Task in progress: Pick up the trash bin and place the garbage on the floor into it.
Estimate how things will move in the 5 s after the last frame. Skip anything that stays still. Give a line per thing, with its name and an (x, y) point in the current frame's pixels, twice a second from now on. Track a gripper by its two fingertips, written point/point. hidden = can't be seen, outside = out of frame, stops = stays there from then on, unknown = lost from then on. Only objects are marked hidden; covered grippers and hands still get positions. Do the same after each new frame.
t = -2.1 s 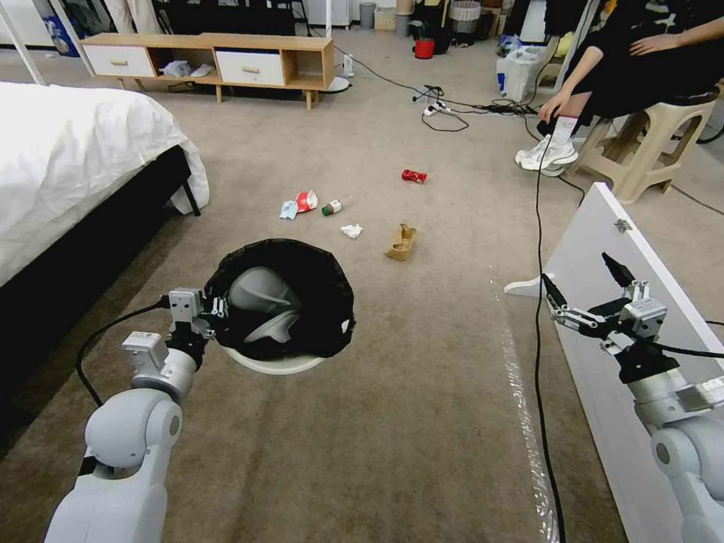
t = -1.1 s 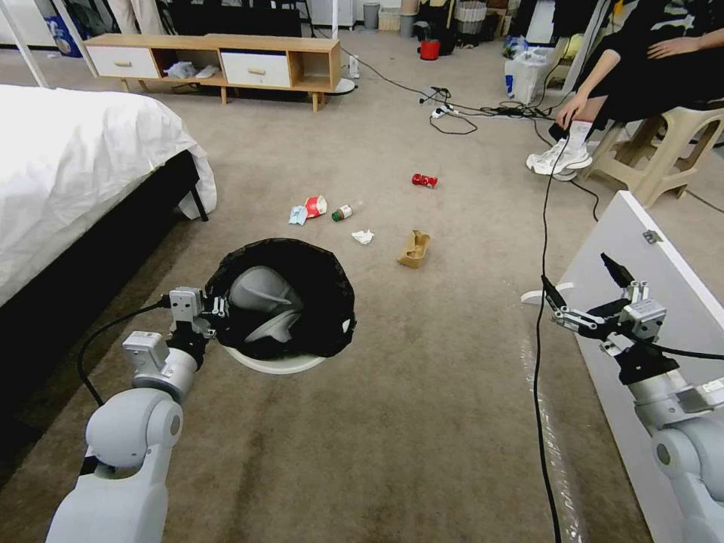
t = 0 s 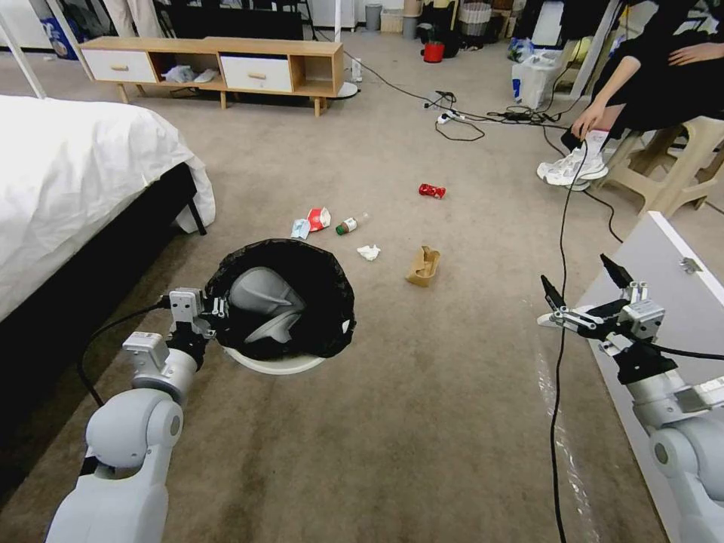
clear water bottle with green label: hidden hidden (230, 393) (226, 412) (221, 435) (215, 455) (210, 476) (214, 480) (236, 465) (249, 457) (258, 453)

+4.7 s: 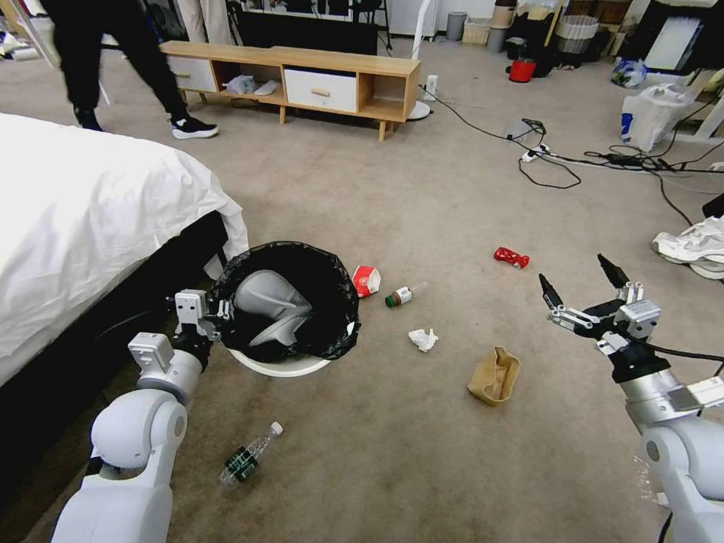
white trash bin with black liner: (286, 308) (286, 308) (287, 309) (294, 315) (290, 329) (281, 332) (278, 327) (278, 320) (281, 319) (283, 316) (278, 309)
clear water bottle with green label: (249, 457) (272, 447) (301, 434) (302, 434) (302, 434) (306, 433) (321, 429) (337, 426) (341, 426) (349, 425) (352, 425)
robot's left gripper: (232, 285)/(233, 285) (232, 284)/(234, 284) (231, 284)/(232, 284) (240, 290)/(241, 290) (230, 302)/(231, 302) (221, 305)/(222, 305) (217, 299)/(219, 299) (216, 293)/(218, 293) (219, 291)/(221, 291) (220, 289)/(222, 289) (216, 282)/(218, 283)
robot's right gripper: (602, 260)/(543, 278) (601, 259)/(543, 278) (601, 259)/(543, 278) (601, 260)/(543, 279) (600, 263)/(543, 281) (602, 262)/(544, 281) (599, 261)/(542, 280) (597, 262)/(540, 281) (594, 260)/(537, 279) (590, 259)/(535, 278) (564, 256)/(514, 278)

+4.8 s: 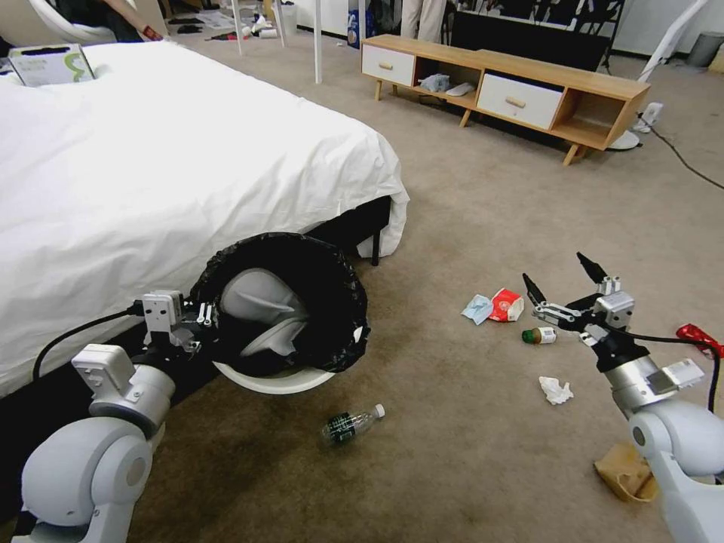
white trash bin with black liner: (281, 312) (275, 303) (277, 304) (275, 300) (273, 300) (272, 300) (271, 301) stops
robot's right gripper: (580, 257)/(526, 277) (526, 262)/(482, 286) (463, 287)/(431, 316) (400, 300)/(380, 336) (370, 327)/(364, 367) (342, 364)/(359, 404) (355, 380)/(379, 415) (367, 398)/(390, 433) (370, 407)/(393, 443) (374, 404)/(396, 440) (376, 399)/(394, 435)

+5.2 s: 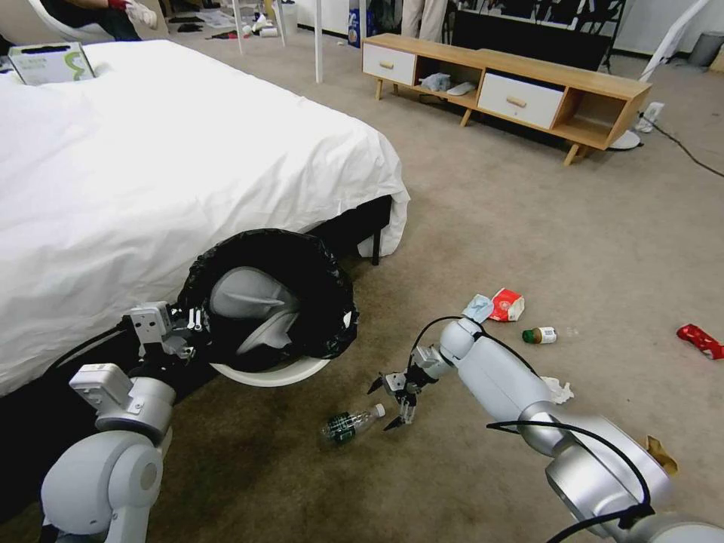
clear water bottle with green label: (352, 425) (352, 425) (352, 425) (351, 425) (347, 425) (345, 423) (346, 423) (346, 417) (345, 410) (366, 392) (418, 356)
robot's right gripper: (372, 392)/(389, 429) (370, 387)/(382, 424) (370, 386)/(378, 424) (365, 383)/(372, 421) (362, 389)/(367, 427) (359, 392)/(364, 430) (356, 395)/(360, 433) (356, 408)/(357, 430) (356, 410)/(356, 420) (364, 394)/(364, 404) (411, 362)/(408, 371)

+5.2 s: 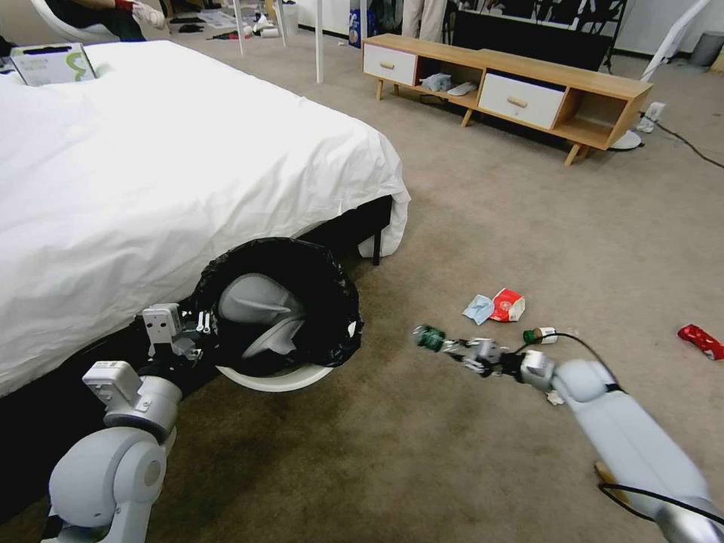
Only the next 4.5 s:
white trash bin with black liner: (278, 313) (283, 318) (289, 322) (306, 329) (342, 334) (384, 335) (407, 333) (415, 328) (411, 327) (404, 326)
clear water bottle with green label: (439, 342) (453, 298) (467, 255) (459, 240) (437, 248) (417, 267) (404, 280) (402, 281) (389, 292) (410, 317)
robot's left gripper: (213, 293)/(214, 293) (218, 291)/(220, 291) (225, 298)/(226, 298) (251, 306)/(252, 306) (278, 309)/(279, 309) (334, 312)/(335, 312) (356, 314)/(357, 314) (366, 310)/(367, 310) stops
robot's right gripper: (441, 346)/(438, 355) (509, 323)/(504, 332) (500, 254)/(492, 265) (478, 245)/(470, 257) (452, 253)/(444, 266) (436, 267)/(429, 280) (417, 286)/(411, 299) (416, 286)/(410, 299) (420, 275)/(403, 311) (433, 263)/(407, 316)

